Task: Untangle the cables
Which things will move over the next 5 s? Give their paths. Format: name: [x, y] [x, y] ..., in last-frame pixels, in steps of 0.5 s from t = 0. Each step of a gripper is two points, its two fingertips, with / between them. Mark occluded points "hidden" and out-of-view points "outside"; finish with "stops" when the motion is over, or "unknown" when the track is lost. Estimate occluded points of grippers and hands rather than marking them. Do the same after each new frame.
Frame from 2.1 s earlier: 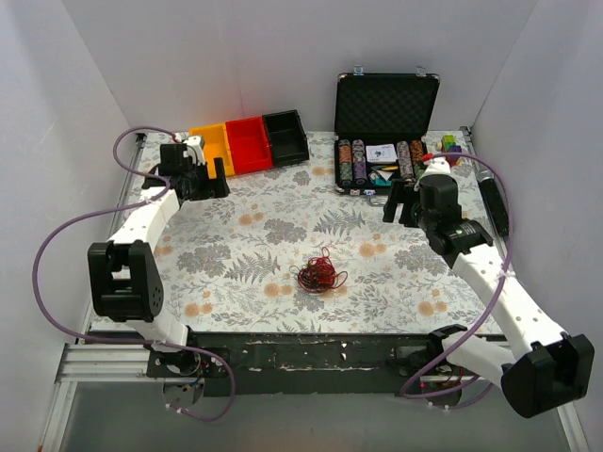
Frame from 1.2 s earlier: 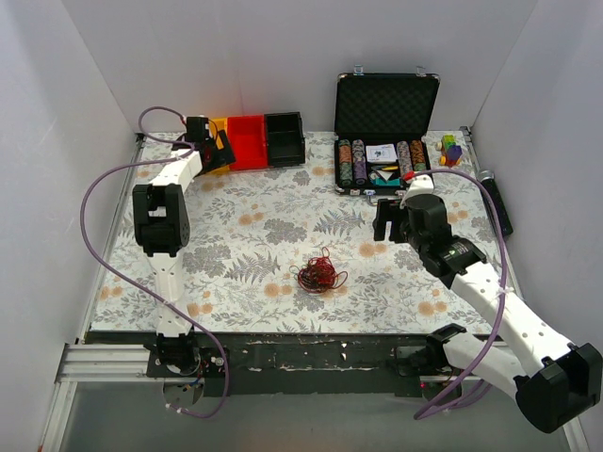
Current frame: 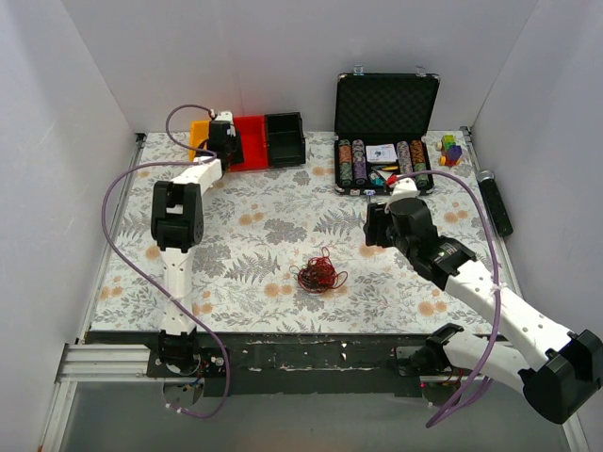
joined yellow, red and black bins: [247, 142] [248, 168] [258, 205] [271, 212] [265, 203] [268, 212] [271, 220] [271, 220] [273, 225] [280, 235] [281, 235]
red cable: [320, 273] [320, 273] [320, 273] [320, 273] [320, 273] [320, 273] [320, 273] [320, 273] [320, 276] [320, 282] [320, 285]
robot's left gripper: [227, 158]/[238, 157] [226, 179]/[232, 179] [230, 221]/[238, 222] [243, 223]/[251, 223] [242, 222]/[249, 221] [247, 235]/[264, 233] [241, 220]/[271, 220] [192, 214]/[223, 209] [199, 226]/[227, 224] [218, 240]/[245, 241] [217, 202]/[246, 209]
robot's right gripper: [365, 226]/[385, 223] [362, 226]/[381, 223] [359, 236]/[376, 234] [350, 243]/[367, 239] [339, 250]/[359, 245] [326, 246]/[353, 240] [322, 217]/[351, 212] [324, 214]/[345, 210] [335, 225]/[339, 225] [337, 241]/[358, 240] [315, 254]/[339, 249]

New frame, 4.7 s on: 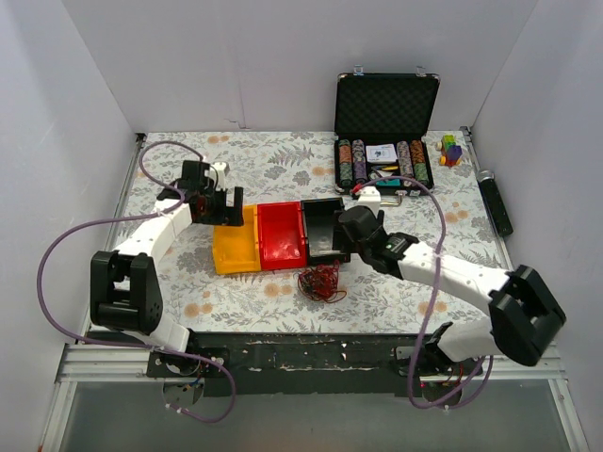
red cable: [320, 282] [319, 288] [318, 293] [321, 295] [320, 296] [320, 296] [322, 296] [325, 295] [324, 290] [311, 293] [304, 293]
thin black cable: [318, 283] [316, 288] [315, 293] [318, 294] [317, 295] [317, 293] [319, 290] [320, 279] [313, 255] [298, 251] [305, 262]
robot's left gripper: [213, 221]/[243, 223] [248, 226]/[270, 245] [278, 274]/[287, 305] [295, 274]/[300, 305] [300, 280]/[302, 292] [298, 288]/[298, 289] [301, 268]/[301, 269] [298, 199]/[299, 201] [272, 124]/[274, 125] [246, 79]/[249, 80] [296, 128]/[298, 129]
robot's right gripper: [337, 235]/[361, 235] [309, 274]/[330, 266] [318, 292]/[321, 291] [318, 294]/[321, 292] [318, 295]/[320, 294] [321, 294]/[322, 293] [325, 295]/[327, 294] [333, 298]/[335, 298] [337, 304]/[343, 302] [336, 301]/[354, 296] [321, 279]/[345, 267]

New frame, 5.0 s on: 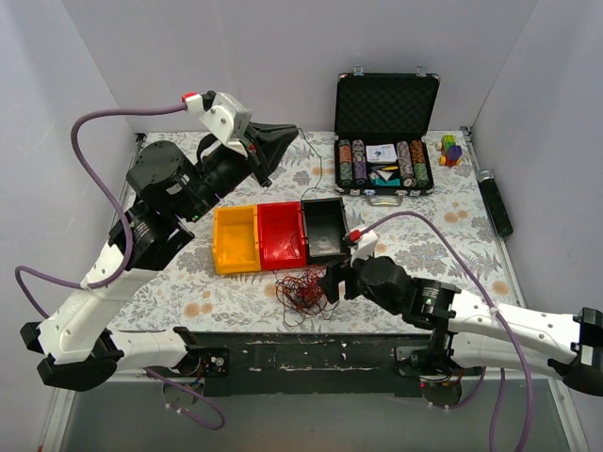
red cable: [303, 293] [302, 294] [297, 292] [300, 294] [318, 311] [325, 309] stops
thin black cable: [305, 263] [308, 263] [291, 250] [281, 237] [275, 226] [282, 256] [288, 280] [291, 292] stops
robot's left gripper: [297, 127]/[298, 129] [321, 134]/[323, 135] [281, 95]/[283, 97] [229, 66]/[232, 67] outside [195, 67]/[198, 69] [282, 199]/[284, 202] [304, 272]/[305, 282] [306, 268]/[308, 281] [303, 250]/[308, 282] [302, 263]/[306, 277]
robot's right gripper: [317, 279]/[341, 266] [294, 280]/[317, 263] [259, 270]/[282, 253] [286, 281]/[298, 273] [303, 298]/[316, 291] [317, 294]/[323, 291] [320, 286]/[320, 286] [317, 279]/[317, 279] stops

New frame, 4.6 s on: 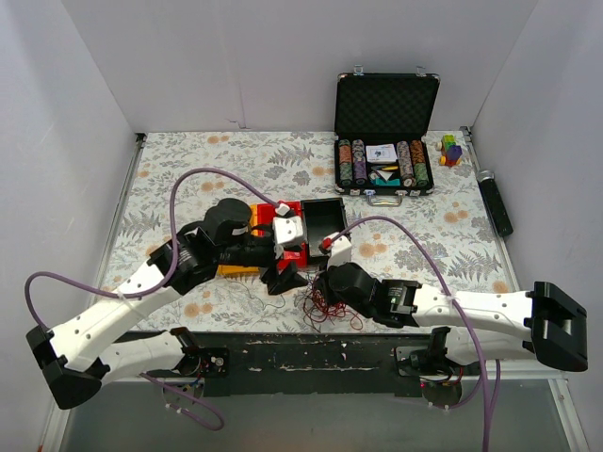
red cable: [327, 305] [324, 306] [322, 307] [319, 305] [319, 291] [317, 284] [306, 287] [285, 293] [282, 294] [288, 295] [306, 297]
thin black cable: [290, 293] [292, 291] [293, 288] [295, 282] [297, 260] [296, 255] [289, 271] [277, 281] [274, 282] [275, 275] [263, 244]
robot's left gripper: [302, 251]/[309, 282] [304, 267]/[305, 269] [306, 253]/[307, 255] [303, 233]/[303, 235] [292, 169]/[293, 171] [295, 162]/[296, 165] [293, 211]/[293, 213] [293, 214]/[294, 216] [293, 215]/[294, 217] [290, 211]/[291, 213] [269, 178]/[270, 180]
robot's right gripper: [316, 281]/[316, 281] [315, 281]/[315, 281] [313, 287]/[322, 283] [305, 291]/[319, 287] [307, 297]/[320, 294] [311, 305]/[326, 300] [310, 294]/[327, 284] [299, 292]/[316, 280] [286, 287]/[297, 278] [289, 283]/[289, 283] [327, 306]/[327, 306]

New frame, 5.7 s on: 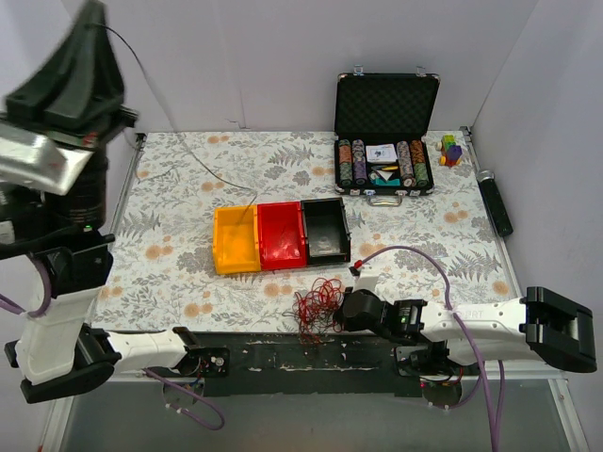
thin black cable: [202, 166] [198, 183] [240, 200] [279, 211] [302, 203] [306, 192] [319, 184] [330, 181] [319, 186] [311, 192] [315, 194]
robot's left gripper: outside [125, 12]/[132, 15] [227, 42]/[234, 46] [303, 121]/[306, 126] [314, 117]/[317, 120] [322, 93]/[324, 95] [318, 85]/[320, 88] [317, 92]/[319, 94] [309, 109]/[310, 111] [303, 124]/[305, 125] [317, 121]/[319, 122]
robot's right gripper: [336, 315]/[336, 315] [341, 315]/[341, 315] [331, 301]/[355, 296] [327, 275]/[353, 265] [325, 262]/[351, 247] [292, 240]/[317, 220] [305, 197]/[333, 185] [321, 169]/[321, 169] [311, 161]/[311, 161] [318, 164]/[318, 164] [317, 157]/[317, 157]

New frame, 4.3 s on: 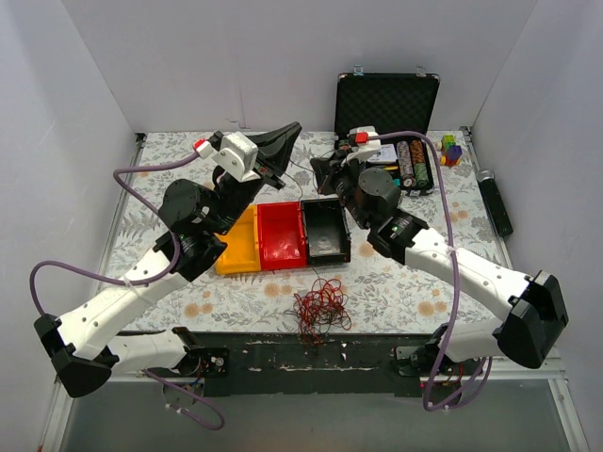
thin black cable: [309, 191] [313, 193] [318, 195] [321, 200] [323, 208] [326, 215] [324, 233] [324, 236] [324, 240] stops
robot's left gripper: [299, 123]/[301, 125] [314, 124]/[315, 125] [322, 122]/[324, 123] [317, 116]/[319, 117] [322, 125]/[324, 126] [331, 135]/[333, 136] [331, 175]/[332, 176] [333, 183]/[334, 184] [344, 204]/[344, 205] [336, 232]/[336, 234] [330, 226]/[329, 242]
robot's right gripper: [314, 158]/[314, 158] [319, 159]/[319, 159] [316, 156]/[316, 156] [322, 183]/[324, 184] [329, 201]/[342, 202] [353, 224]/[366, 226] [357, 226]/[370, 229] [359, 227]/[371, 231] [360, 231]/[373, 235] [358, 233]/[371, 237] [342, 234]/[355, 237]

